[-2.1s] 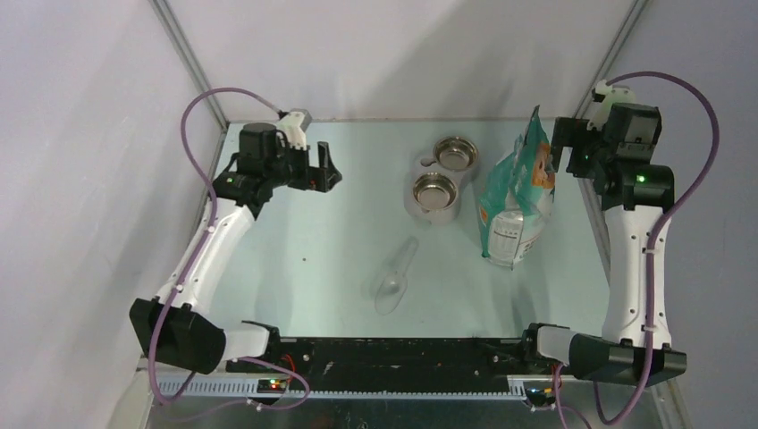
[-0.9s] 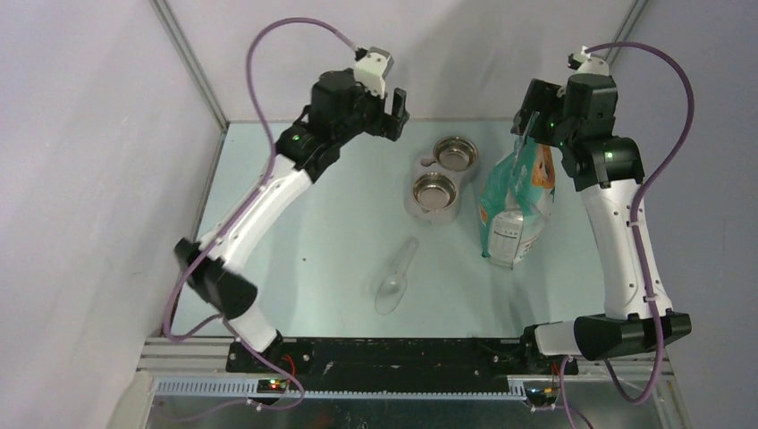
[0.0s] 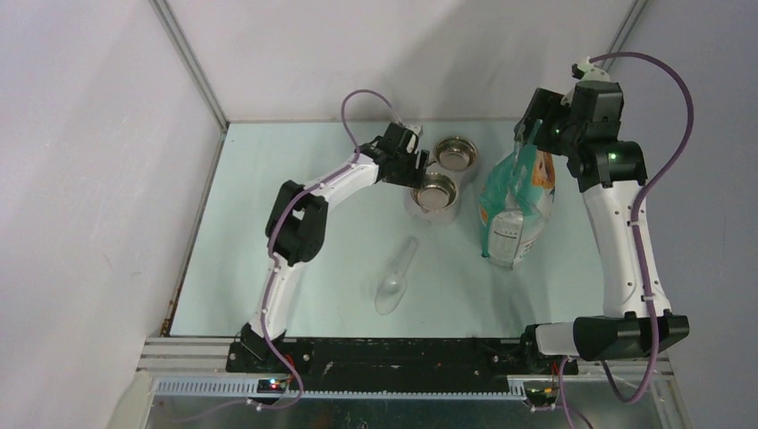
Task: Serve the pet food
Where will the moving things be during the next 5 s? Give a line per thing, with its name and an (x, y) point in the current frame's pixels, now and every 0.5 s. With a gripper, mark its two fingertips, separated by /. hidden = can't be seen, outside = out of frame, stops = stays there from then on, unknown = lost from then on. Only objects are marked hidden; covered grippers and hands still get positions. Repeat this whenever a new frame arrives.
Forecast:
double pet bowl with steel dishes: (442, 180) (429, 182) (377, 198) (365, 200) stops
teal pet food bag: (518, 198) (518, 198) (518, 198) (518, 198) (517, 198) (513, 198) (483, 193) (476, 191) stops
robot's left gripper: (402, 181)/(423, 185) (383, 190)/(398, 192) (319, 198)/(336, 206) (341, 133)/(363, 143) (359, 130)/(385, 137) (356, 134)/(382, 141) (371, 117)/(395, 125) (405, 124)/(425, 133) (431, 91)/(452, 94) (455, 107)/(472, 111) (460, 129)/(471, 133)
robot's right gripper: (518, 128)/(549, 137) (531, 129)/(560, 141) (539, 129)/(569, 139) (534, 132)/(564, 140) (518, 128)/(548, 134) (511, 151)/(511, 151) (474, 142)/(474, 142) (465, 114)/(479, 118) (486, 106)/(500, 108) (482, 130)/(494, 132) (483, 133)/(495, 134)

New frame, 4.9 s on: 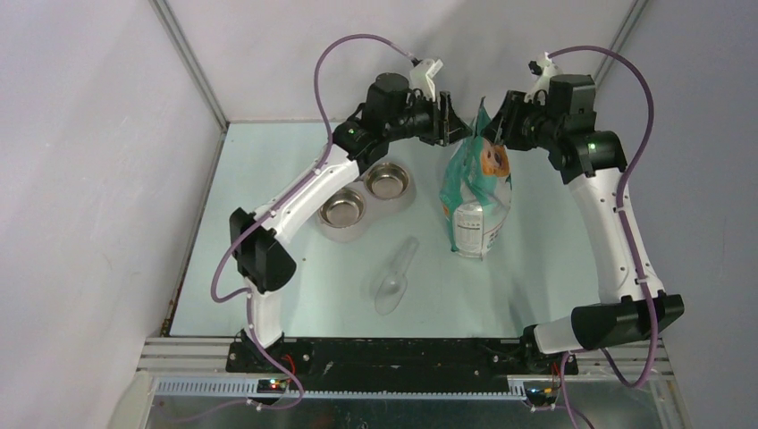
robot's left gripper: (460, 128)/(471, 131) (455, 125)/(472, 129) (461, 111)/(476, 117) (467, 128)/(477, 133) (468, 132)/(474, 135) (467, 133)/(473, 136) (467, 133)/(474, 137) (467, 133)/(475, 137) (466, 133)/(474, 137) (466, 133)/(475, 138) (444, 110)/(465, 116)
robot's right gripper: (482, 132)/(494, 133) (486, 132)/(497, 133) (491, 130)/(505, 131) (491, 128)/(505, 129) (474, 132)/(491, 132) (473, 130)/(489, 133) (479, 128)/(492, 131) (478, 130)/(489, 133) (485, 135)/(492, 136) (474, 133)/(483, 135) (474, 133)/(474, 133)

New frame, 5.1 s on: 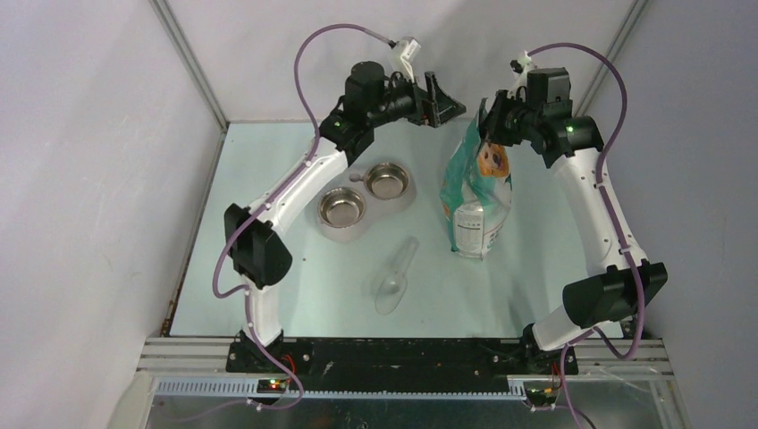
robot's left gripper: (445, 103)/(466, 109) (454, 102)/(475, 101) (458, 109)/(478, 108) (465, 115)/(473, 116) (448, 115)/(448, 115) (430, 84)/(451, 92) (438, 133)/(464, 139) (451, 131)/(451, 131) (452, 120)/(452, 120) (443, 92)/(465, 106) (358, 156)/(387, 172)
robot's right gripper: (474, 133)/(474, 133) (472, 134)/(472, 134) (469, 135)/(469, 135) (469, 135)/(469, 135) (492, 135)/(492, 135) (493, 137)/(493, 137) (486, 129)/(486, 129) (495, 129)/(495, 129) (510, 134)/(510, 134) (511, 116)/(519, 115) (509, 117)/(537, 114)

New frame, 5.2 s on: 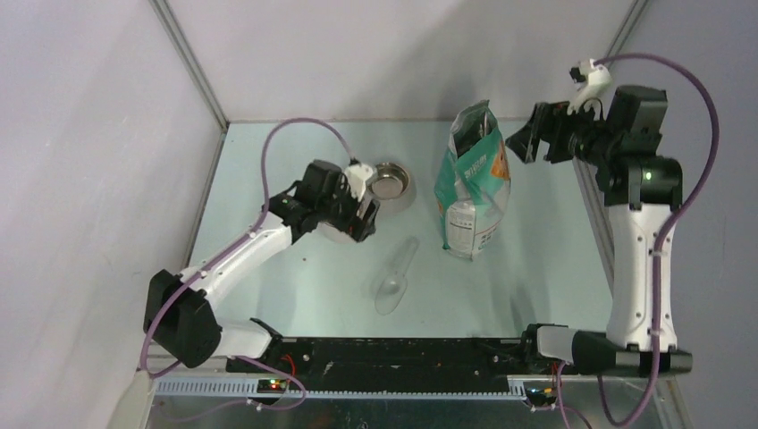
clear plastic scoop: (396, 279) (396, 279) (396, 279) (396, 279) (395, 278) (368, 257) (340, 185) (338, 126) (346, 122) (352, 119) (373, 111)
robot's left gripper: (351, 210)/(374, 228) (364, 247)/(380, 262) (386, 243)/(402, 257) (395, 237)/(414, 250) (399, 248)/(415, 257) (400, 247)/(404, 249) (346, 123)/(351, 122) (311, 75)/(315, 71) (320, 80)/(323, 76) (319, 78)/(322, 74) (332, 76)/(345, 55)
robot's right gripper: (507, 140)/(538, 134) (514, 147)/(546, 141) (511, 145)/(541, 140) (512, 144)/(541, 140) (512, 143)/(542, 139) (512, 125)/(540, 123) (462, 108)/(491, 92) (367, 132)/(391, 110) (349, 117)/(369, 96) (353, 119)/(362, 106) (376, 95)/(376, 95)

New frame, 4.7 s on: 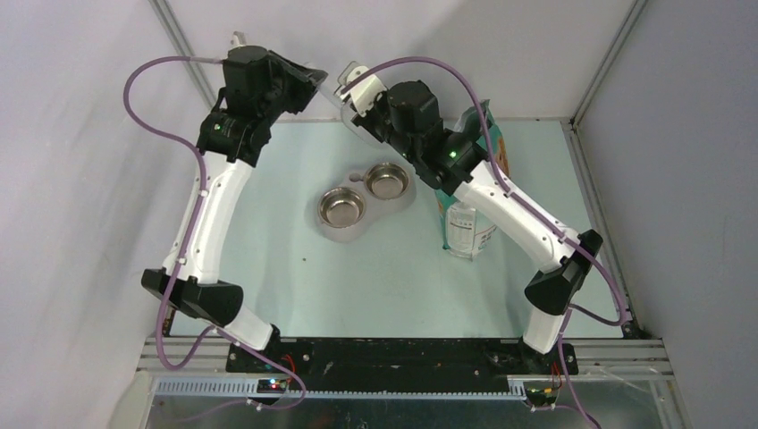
teal pet food bag: (473, 182) (473, 182) (473, 182) (473, 182) (473, 182) (473, 182) (473, 182) (473, 182) (465, 172) (456, 175) (451, 179)
clear plastic scoop: (355, 117) (387, 106) (390, 123) (388, 139) (388, 148) (390, 154) (382, 146) (378, 138) (376, 118) (407, 105) (423, 130)
robot's left gripper: (321, 80)/(324, 74) (335, 72)/(346, 62) (345, 104)/(350, 99) (350, 116)/(352, 113) (354, 125)/(355, 123) (356, 132)/(357, 131) (349, 127)/(352, 126) (351, 122)/(354, 122) (345, 102)/(349, 103) (376, 87)/(379, 89) (397, 110)/(402, 113)
robot's right gripper: (365, 105)/(365, 105) (399, 84)/(399, 84) (388, 125)/(388, 125) (381, 133)/(381, 133) (385, 136)/(385, 136) (400, 130)/(419, 111) (476, 111)/(506, 106) (494, 123)/(500, 122) (480, 105)/(480, 105) (449, 109)/(449, 109) (437, 119)/(437, 119)

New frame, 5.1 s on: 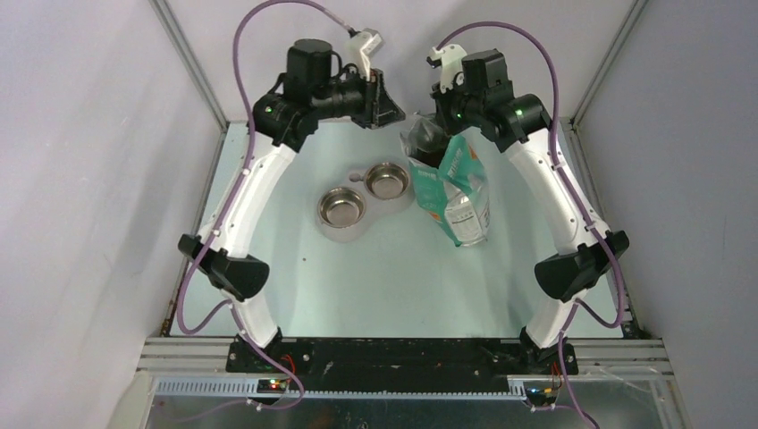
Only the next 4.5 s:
teal pet food bag: (450, 179) (446, 182) (445, 182) (442, 185) (438, 188) (439, 189) (442, 188) (440, 187) (437, 186) (445, 181)
clear plastic scoop: (424, 133) (421, 147) (420, 152) hidden hidden hidden hidden hidden hidden (407, 137)
robot's left gripper: (400, 112)/(404, 115) (413, 139)/(418, 141) (410, 141)/(415, 143) (416, 144)/(421, 146) (416, 159)/(421, 161) (425, 173)/(430, 176) (427, 172)/(432, 174) (418, 165)/(422, 165) (406, 150)/(410, 148) (384, 132)/(387, 129)
robot's right gripper: (436, 119)/(436, 119) (428, 120)/(437, 117) (436, 128)/(446, 124) (433, 131)/(433, 131) (419, 146)/(419, 146) (421, 157)/(421, 157) (424, 155)/(424, 155) (424, 149)/(424, 149) (431, 147)/(431, 147) (454, 134)/(454, 134)

